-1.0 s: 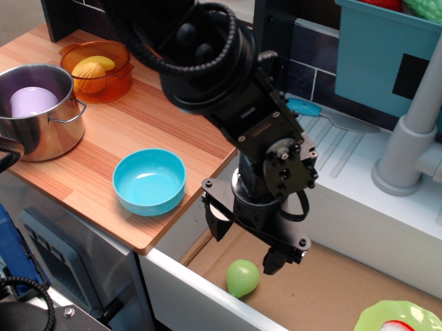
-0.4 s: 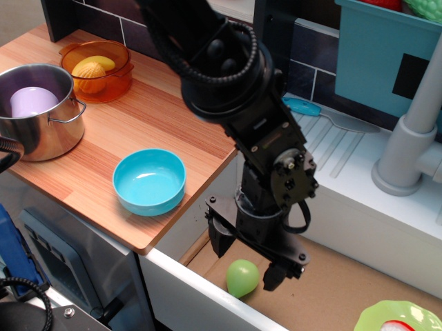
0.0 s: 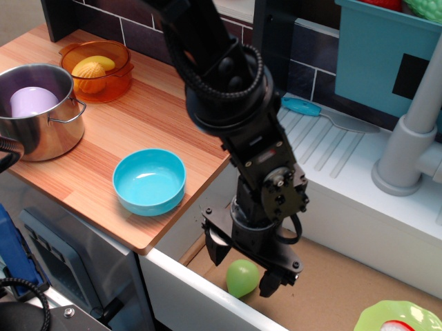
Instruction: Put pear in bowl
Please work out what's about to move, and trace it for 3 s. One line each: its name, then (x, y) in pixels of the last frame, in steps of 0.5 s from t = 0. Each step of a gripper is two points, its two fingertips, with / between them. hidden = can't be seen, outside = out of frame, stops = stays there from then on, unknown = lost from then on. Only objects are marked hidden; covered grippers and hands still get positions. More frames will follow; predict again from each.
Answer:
green pear: (242, 278) (242, 278) (242, 278) (238, 243) (233, 208) (183, 172) (146, 156)
black robot gripper: (216, 265)/(262, 296) (210, 277)/(255, 305) (213, 279)/(253, 303) (209, 244)/(248, 270) (206, 210)/(244, 238) (160, 172)/(193, 201) (129, 155)/(155, 183)

